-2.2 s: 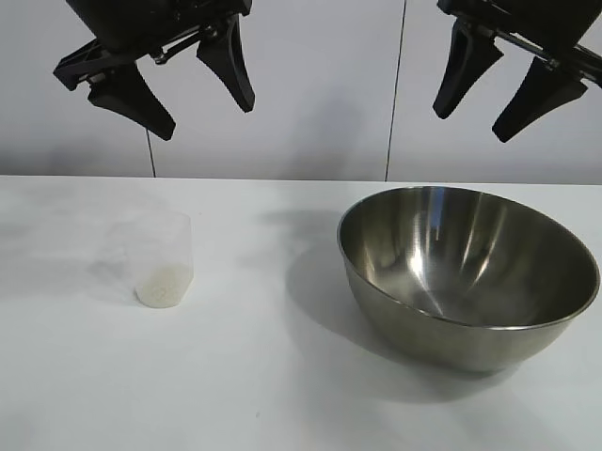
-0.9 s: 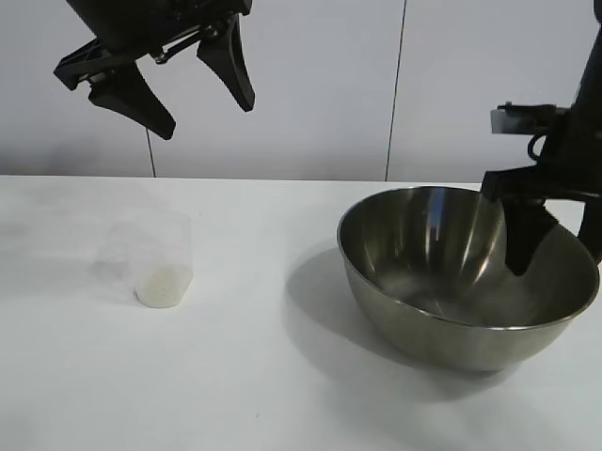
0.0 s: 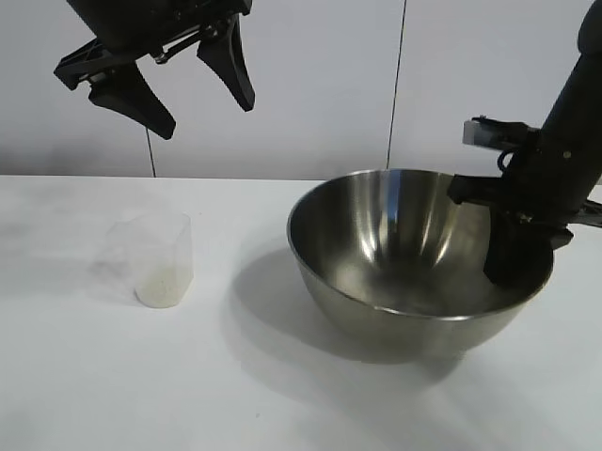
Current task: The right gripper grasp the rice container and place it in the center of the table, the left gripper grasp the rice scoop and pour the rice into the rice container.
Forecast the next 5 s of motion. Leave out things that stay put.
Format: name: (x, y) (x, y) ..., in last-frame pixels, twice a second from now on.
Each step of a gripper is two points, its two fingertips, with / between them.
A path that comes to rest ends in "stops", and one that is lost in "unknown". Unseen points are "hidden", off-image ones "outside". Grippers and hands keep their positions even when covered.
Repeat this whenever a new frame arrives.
stainless steel bowl: (420, 263) (368, 244) (304, 270) stops
robot's left gripper: (209, 130)/(257, 110) (209, 130)/(257, 110) (209, 130)/(257, 109) (209, 130)/(257, 109) (210, 127)/(258, 106) (210, 127)/(258, 106) (215, 114)/(261, 92) (202, 100)/(247, 86) (78, 131)/(129, 127) outside/(39, 166) outside/(25, 207)
robot's right gripper: (490, 292)/(491, 292) (427, 265)/(428, 265) (386, 299)/(387, 299) (369, 271)/(402, 282) (469, 120)/(504, 127) (433, 79)/(465, 93) (397, 137)/(429, 150) (395, 142)/(427, 154) (403, 145)/(436, 156) stops

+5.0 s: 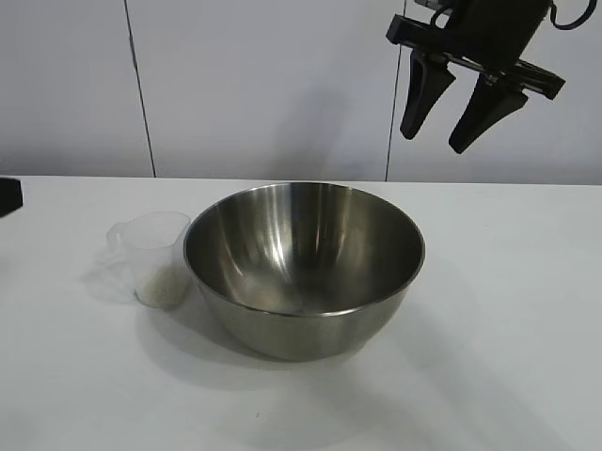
clear plastic scoop cup: (156, 257) (156, 257) (156, 257) (156, 257) (156, 257) (156, 257) (156, 257) (156, 257) (156, 257) (156, 255) (156, 224)
robot's left gripper: outside/(25, 207) (40, 289)/(66, 299) (51, 271)/(73, 282) (61, 274)/(83, 283) (75, 251)/(96, 259) (81, 278)/(100, 285) (89, 269)/(108, 275) (115, 265)/(135, 269) (121, 254)/(141, 259) (134, 241)/(150, 246) (145, 239)/(146, 239)
robot's right gripper: (403, 145)/(436, 156) (403, 145)/(436, 156) (402, 143)/(434, 153) (401, 140)/(433, 151) (401, 140)/(432, 150) (400, 139)/(432, 150) (399, 137)/(431, 147) stops

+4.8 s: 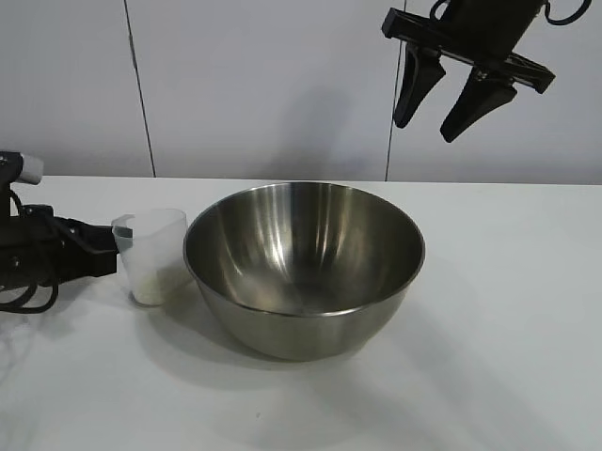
clear plastic scoop cup: (152, 255) (164, 158) (267, 166) (270, 179) (264, 171) (258, 168) (196, 86) (113, 89) (64, 179) (84, 213) (105, 247)
robot's left gripper: (146, 246)/(146, 246) (148, 138)/(148, 138) (279, 123)/(279, 124) (309, 133)/(308, 134) (330, 120)/(329, 120) (328, 118)/(328, 119) (213, 57)/(214, 58) (94, 104)/(95, 104) (41, 154)/(42, 155) (79, 206)/(80, 206) (97, 236)/(97, 236)

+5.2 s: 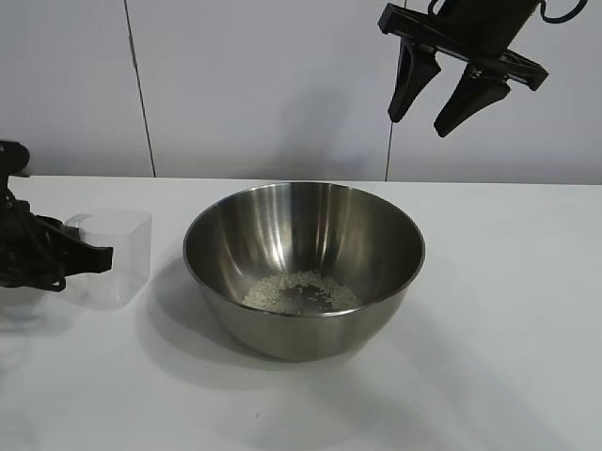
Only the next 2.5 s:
robot's left gripper: (95, 246)/(96, 246) (76, 273)/(97, 276) (27, 178)/(57, 175) (121, 58)/(159, 52) (240, 122)/(279, 107) (238, 167)/(279, 154)

